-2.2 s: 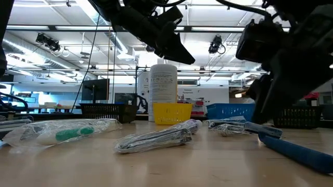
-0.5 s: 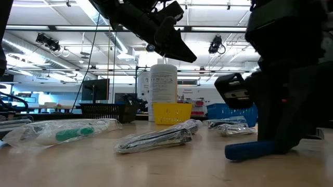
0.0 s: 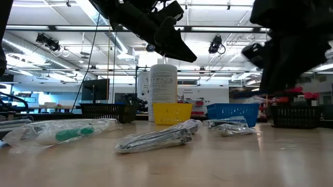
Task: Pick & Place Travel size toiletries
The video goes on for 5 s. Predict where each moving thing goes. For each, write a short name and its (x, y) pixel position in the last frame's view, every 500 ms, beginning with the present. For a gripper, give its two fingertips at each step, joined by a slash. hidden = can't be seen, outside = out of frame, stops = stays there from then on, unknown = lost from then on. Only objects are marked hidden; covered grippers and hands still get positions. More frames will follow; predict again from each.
blue disposable razor: (270, 92) (282, 100) (292, 105) hidden hidden hidden hidden hidden hidden hidden hidden
wrapped tube with purple end: (181, 129) (181, 129) (181, 129) (181, 129) (181, 129) (181, 129) (181, 129) (181, 129) (181, 129) (180, 128) (169, 122)
robot's left gripper: (193, 61)/(196, 59) (194, 60)/(196, 59) (194, 60)/(196, 58) (194, 59)/(196, 58) (194, 59)/(196, 58) (189, 68)/(192, 64) (176, 81)/(181, 75) (190, 96)/(197, 89) (184, 101)/(194, 96) (178, 128)/(190, 129) (182, 134)/(190, 136)
robot's right gripper: (265, 91)/(262, 91) (291, 85)/(292, 84) (289, 107)/(292, 107) (276, 108)/(280, 108) (261, 104)/(268, 104) (219, 62)/(222, 65) (219, 62)/(221, 65) (218, 67)/(220, 70) (221, 72)/(221, 79) (223, 73)/(222, 81) (221, 75)/(221, 82)

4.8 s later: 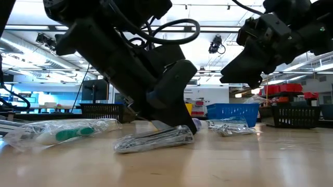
wrapped tube with purple end: (177, 126) (157, 115) (137, 104) (121, 95) hidden hidden hidden hidden hidden hidden hidden
robot's left gripper: (181, 134)/(192, 136) (183, 129)/(186, 129) (146, 82)/(148, 82) (119, 96)/(120, 97) (115, 102)/(117, 103) (115, 99)/(118, 104) (125, 89)/(128, 92) (141, 62)/(143, 61) (146, 54)/(149, 48) (151, 58)/(155, 52) (151, 58)/(155, 53)
robot's right gripper: (221, 74)/(221, 81) (221, 75)/(221, 82) (221, 75)/(220, 82) (221, 75)/(221, 82) (221, 75)/(221, 83) (221, 75)/(222, 83) (225, 73)/(225, 82) (238, 68)/(232, 77) (229, 70)/(223, 76) (224, 96)/(220, 97) (219, 126)/(219, 123)

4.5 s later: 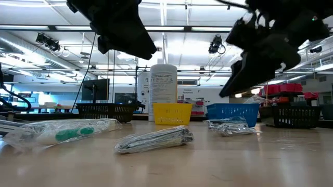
wrapped nail clipper: (225, 124) (227, 123) (228, 123) (204, 104) (181, 85) (175, 95) hidden hidden hidden hidden hidden
robot's left gripper: (151, 58)/(155, 52) (151, 58)/(155, 53) (151, 58)/(155, 53) (152, 58)/(155, 53) (152, 58)/(155, 53) (154, 56)/(158, 51) (155, 55)/(158, 51) (158, 58)/(159, 56) (163, 71)/(166, 70) (164, 76)/(167, 75) (164, 76)/(167, 75)
robot's right gripper: (224, 96)/(220, 97) (219, 126)/(219, 123) (228, 129)/(227, 128) (183, 90)/(183, 90) (171, 77)/(172, 77) (172, 100)/(173, 100) (170, 101)/(172, 101) (171, 72)/(173, 73) (240, 90)/(235, 94) (321, 48)/(291, 62) outside

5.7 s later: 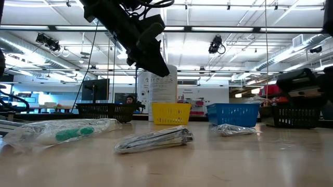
wrapped blue toothbrush: hidden hidden (254, 77) (252, 93) (247, 102) stops
blue disposable razor: (7, 131) (7, 131) (7, 131) (7, 131) (7, 131) (7, 131) (7, 131) (7, 131) (7, 131) (46, 130) (85, 129)
wrapped green toothbrush: (62, 133) (62, 133) (62, 133) (62, 133) (62, 133) (62, 133) (62, 133) (62, 133) (62, 133) (89, 131) (116, 129)
robot's left gripper: (164, 76)/(168, 74) (166, 75)/(169, 73) (174, 66)/(177, 65) (174, 66)/(178, 65) (175, 66)/(178, 65) (174, 66)/(178, 65) (162, 81)/(163, 79) (101, 100)/(92, 99) (52, 109)/(32, 108) (47, 132)/(24, 135) (75, 125)/(64, 127)
robot's right gripper: outside (270, 77)/(267, 77) (249, 80)/(250, 80) (241, 97)/(242, 98) (229, 97)/(231, 98) (217, 86)/(218, 88) (215, 69)/(212, 71) (202, 78)/(197, 81) (194, 74)/(188, 79) (193, 71)/(187, 77) (191, 69)/(185, 74)

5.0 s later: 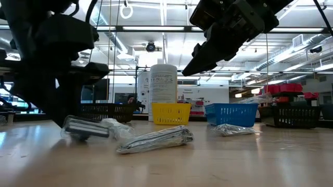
blue disposable razor: (85, 129) (81, 129) (83, 129) (95, 129) (151, 81) (203, 29) (208, 18) (208, 20) (207, 21) (207, 20) (207, 18)
wrapped green toothbrush: (116, 129) (117, 129) (117, 129) (127, 127) (146, 126) stops
robot's left gripper: (75, 125)/(64, 127) (85, 124)/(57, 129) (77, 140)/(56, 144) (80, 131)/(74, 132) (135, 80)/(133, 81) (204, 31)/(204, 31) (207, 23)/(207, 22) (206, 25)/(206, 24) (205, 26)/(206, 25) (206, 25)/(206, 24) (207, 22)/(207, 21)
robot's right gripper: (191, 69)/(185, 74) (190, 68)/(185, 74) (190, 67)/(185, 74) (190, 68)/(185, 74) (201, 57)/(195, 59) (248, 15)/(243, 19) (225, 30)/(223, 34) (217, 21)/(214, 27) (211, 33)/(210, 37) (214, 13)/(211, 19) (201, 16)/(199, 21)

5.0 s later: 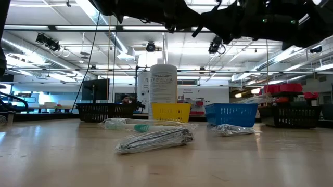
blue disposable razor: (207, 18) (207, 19) (207, 18) (207, 20) (206, 22) (209, 26) (217, 43) (280, 74) (281, 80) (277, 81) (281, 88)
robot's left gripper: (207, 22)/(207, 21) (206, 25)/(206, 25) (206, 26)/(207, 25) (205, 28)/(206, 27) (206, 26)/(206, 25) (206, 24)/(207, 23) (201, 33)/(204, 31) stops
robot's right gripper: (201, 16)/(199, 21) (200, 18)/(199, 21) (202, 16)/(201, 19) (203, 15)/(202, 19) (204, 13)/(203, 17) (204, 15)/(203, 16) (210, 42)/(211, 43) (272, 75)/(274, 76) (279, 92)/(282, 92) (271, 81)/(273, 81) (275, 93)/(278, 92)

